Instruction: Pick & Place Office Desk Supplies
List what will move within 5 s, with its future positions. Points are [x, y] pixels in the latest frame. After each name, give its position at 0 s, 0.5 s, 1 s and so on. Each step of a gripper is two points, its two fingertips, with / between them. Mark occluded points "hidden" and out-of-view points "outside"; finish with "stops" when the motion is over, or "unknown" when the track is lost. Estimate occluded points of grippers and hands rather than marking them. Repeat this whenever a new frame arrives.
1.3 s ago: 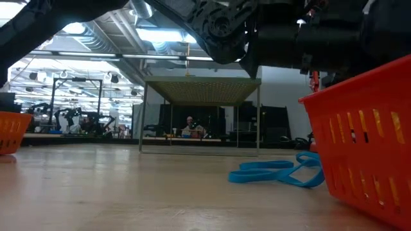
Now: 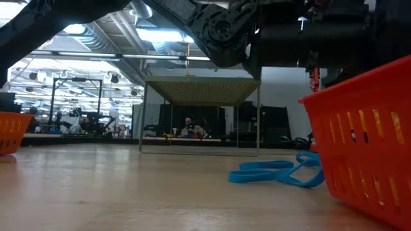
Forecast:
left gripper: outside outside outside [143, 41]/[140, 44] [141, 42]/[138, 45] [138, 43]/[135, 46] [135, 42]/[132, 47] [134, 42]/[131, 47] [132, 44]/[130, 48] [131, 46]/[128, 50] [140, 65]/[137, 70]
right gripper: outside outside outside outside outside [241, 98]/[247, 104] [261, 129]/[270, 135] [275, 157]/[288, 162] [276, 158]/[290, 163] [275, 158]/[289, 163] [269, 163]/[281, 168]

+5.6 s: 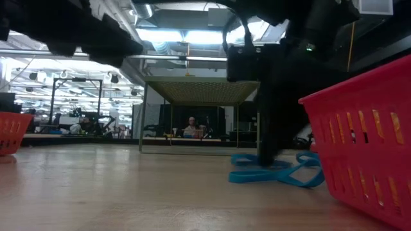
blue rubber band: [261, 161] [256, 14] hidden hidden hidden hidden hidden hidden hidden hidden hidden
left gripper: [142, 47]/[139, 53] [119, 6]/[116, 12] [119, 5]/[115, 11] [118, 4]/[115, 10] [118, 4]/[115, 10] [118, 4]/[115, 10] [118, 4]/[115, 10] [118, 4]/[115, 10] [118, 5]/[115, 11] [101, 4]/[97, 9] [81, 11]/[78, 17]
right gripper: [262, 164]/[266, 166] [260, 19]/[265, 22] outside outside outside outside outside outside [259, 133]/[269, 141] [250, 139]/[259, 145] [239, 143]/[247, 148]

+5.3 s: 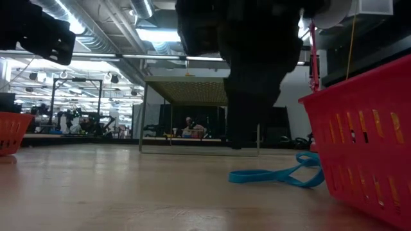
blue rubber band: [279, 175] [279, 175] [255, 144] [246, 91] [344, 40] hidden hidden hidden hidden hidden hidden
left gripper: [68, 24]/[65, 30] [69, 28]/[66, 33] [70, 31]/[67, 36] [71, 32]/[67, 37] [71, 32]/[67, 37] [71, 32]/[67, 37] [71, 32]/[67, 37] [71, 33]/[68, 38] stops
right gripper: [231, 144]/[237, 149] [241, 172]/[246, 176] [224, 136]/[229, 138] [226, 72]/[231, 75] [326, 28]/[331, 30] outside outside [370, 73]/[380, 77] [303, 117]/[317, 121] [300, 137]/[314, 141] [297, 146]/[311, 150]

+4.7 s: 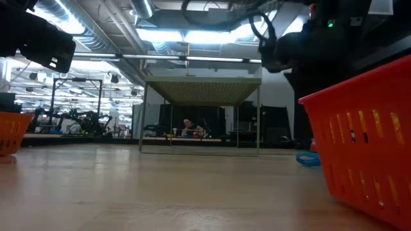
blue rubber band: [313, 158] [313, 158] [313, 158] [312, 159] [282, 132] [252, 109] [247, 128] [243, 148] [240, 154] [238, 152] [231, 142]
blue rubber band: [312, 162] [312, 162] [312, 162] [312, 163] [278, 136] [243, 113] [237, 133] [232, 153] [231, 160] [234, 160] [233, 156]
left gripper: [71, 35]/[68, 40] [69, 36]/[66, 41] [69, 37]/[66, 42] [69, 38]/[66, 43] [67, 38]/[64, 44] [66, 40]/[63, 45] [66, 42]/[63, 47] [66, 43]/[62, 49] stops
right gripper: [299, 142]/[313, 146] [297, 149]/[310, 152] [300, 155]/[310, 158] [303, 161]/[311, 164] [267, 128]/[273, 131] [230, 98]/[235, 100] [231, 115]/[241, 117] [233, 132]/[246, 134] [233, 143]/[246, 145] [234, 149]/[242, 151] [226, 144]/[232, 146]

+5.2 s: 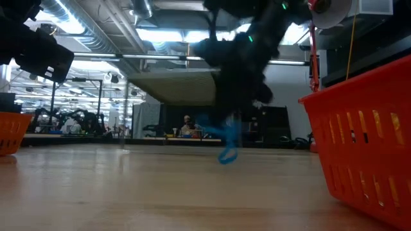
blue rubber band: [218, 127] [202, 96] [215, 92] [306, 51] hidden hidden hidden hidden hidden hidden hidden
blue rubber band: [229, 148] [220, 157] stops
metal mesh shelf: [184, 109] [171, 112] stops
right gripper: [211, 125]/[216, 128] [194, 98]/[199, 100] [207, 86]/[213, 89] [293, 47]/[299, 50] outside outside outside outside outside outside outside

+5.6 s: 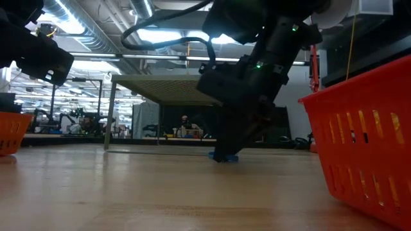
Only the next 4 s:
blue rubber band: [223, 157] [222, 104] [267, 69] [379, 59] hidden hidden hidden hidden hidden
left gripper: [62, 49]/[59, 55] [62, 49]/[59, 55] [62, 49]/[59, 55] [62, 49]/[59, 55] [62, 49]/[59, 55] [62, 49]/[59, 55] [62, 49]/[59, 55] [78, 10]/[75, 16] [111, 18]/[108, 22]
right gripper: [216, 160]/[222, 161] [220, 95]/[226, 97] [267, 52]/[273, 55] [379, 44]/[387, 47] outside outside outside [344, 33]/[351, 38] [289, 2]/[296, 4]

